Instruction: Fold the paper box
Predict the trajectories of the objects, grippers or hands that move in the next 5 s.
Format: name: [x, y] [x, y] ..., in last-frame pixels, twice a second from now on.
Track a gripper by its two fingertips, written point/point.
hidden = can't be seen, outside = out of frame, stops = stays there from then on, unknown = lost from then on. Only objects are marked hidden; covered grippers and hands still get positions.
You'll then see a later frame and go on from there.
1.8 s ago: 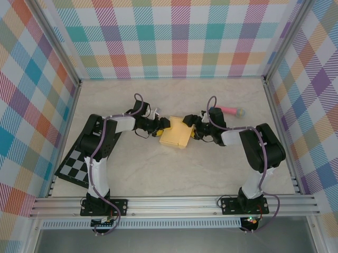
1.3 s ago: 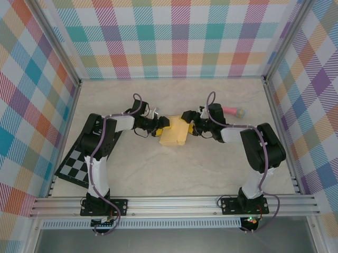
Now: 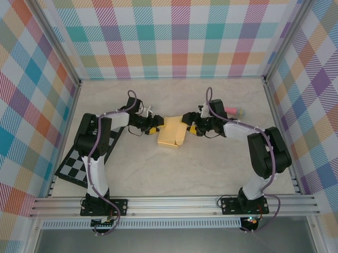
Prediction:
yellow paper box: [172, 132] [175, 134] [173, 134] [172, 134] [170, 134] [169, 136] stops
robot's left gripper: [158, 130]/[165, 125] [158, 131]/[166, 128] [152, 111]/[165, 114] [165, 118]/[169, 134] [171, 116]/[170, 133] [171, 120]/[170, 136] [168, 124]/[168, 140] [152, 117]/[161, 132] [139, 130]/[153, 141] [139, 131]/[153, 142] [139, 133]/[152, 145]
robot's right gripper: [180, 122]/[187, 129] [185, 132]/[189, 136] [186, 136]/[188, 137] [187, 130]/[192, 135] [178, 124]/[186, 130] [180, 132]/[186, 135] [181, 131]/[188, 132] [176, 114]/[180, 111] [169, 122]/[171, 120] [172, 122]/[174, 120] [172, 123]/[173, 121]

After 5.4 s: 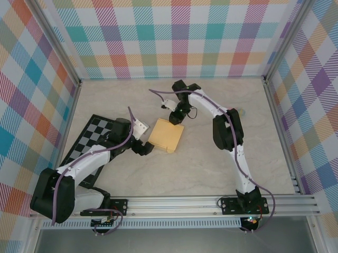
yellow paper box: [166, 135] [166, 137] [177, 139] [178, 140] [180, 143] [181, 146] [181, 148] [181, 150] [180, 152] stops
robot's left gripper: [139, 133]/[152, 144] [143, 129]/[154, 144] [154, 133]/[155, 154] [166, 132]/[165, 152] [170, 138]/[169, 153] [174, 140]/[174, 153] [177, 141]/[177, 155] [175, 151]/[173, 165] stops
robot's right gripper: [172, 124]/[173, 123] [178, 126]/[178, 126] [193, 137]/[193, 137] [193, 139]/[193, 139] [194, 141]/[194, 141] [195, 141]/[198, 142] [205, 134]/[210, 136] [204, 141]/[209, 145] [197, 151]/[200, 153] [194, 152]/[199, 154] [192, 150]/[196, 152]

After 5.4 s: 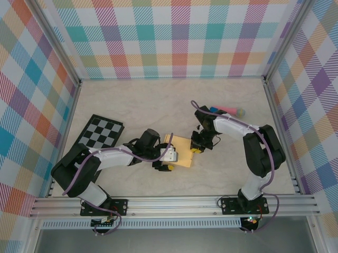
robot's left gripper: [175, 152]/[173, 167] [170, 141]/[169, 162] [159, 142]/[157, 162] [163, 142]/[160, 162] [168, 146]/[163, 163] [168, 149]/[165, 161] [170, 150]/[167, 162] [173, 147]/[172, 158] [174, 140]/[174, 151] [174, 139]/[175, 150] [173, 138]/[175, 148]
robot's right gripper: [193, 151]/[194, 152] [194, 149]/[195, 149] [198, 148]/[198, 148] [196, 152]/[196, 152] [195, 154]/[195, 154] [195, 154]/[195, 154] [194, 152]/[196, 154] [201, 142]/[205, 145] [200, 138]/[205, 138] [196, 141]/[199, 140] [195, 140]/[199, 139]

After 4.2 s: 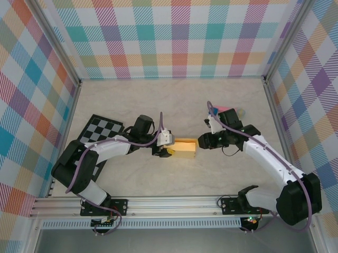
yellow paper box: [181, 148] [178, 145] [178, 144] [178, 144] [178, 143] stops
robot's right gripper: [199, 143]/[204, 142] [195, 140]/[198, 140] [194, 140]/[199, 138] [192, 137]/[194, 136] [193, 135]/[193, 135] [193, 136]/[193, 136] [192, 136]/[192, 136] [192, 135]/[192, 135] stops

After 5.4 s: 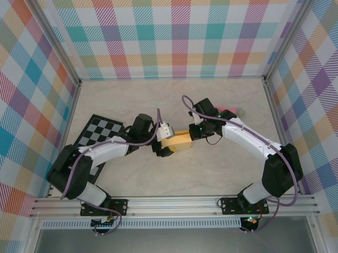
robot's left gripper: [170, 131]/[175, 149] [140, 123]/[157, 126] [150, 140]/[160, 136] [155, 136]/[165, 131] [157, 132]/[165, 126] [161, 134]/[168, 125] [157, 137]/[166, 128] [159, 137]/[167, 128] [160, 138]/[168, 129] [160, 138]/[169, 130] [158, 140]/[168, 134]

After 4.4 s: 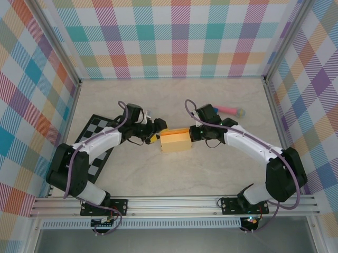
robot's left gripper: [160, 137]/[169, 129] [160, 140]/[169, 134] [154, 134]/[163, 128] [156, 135]/[165, 128] [159, 134]/[168, 126] [160, 133]/[168, 124] [161, 132]/[169, 123] [162, 132]/[170, 123] stops

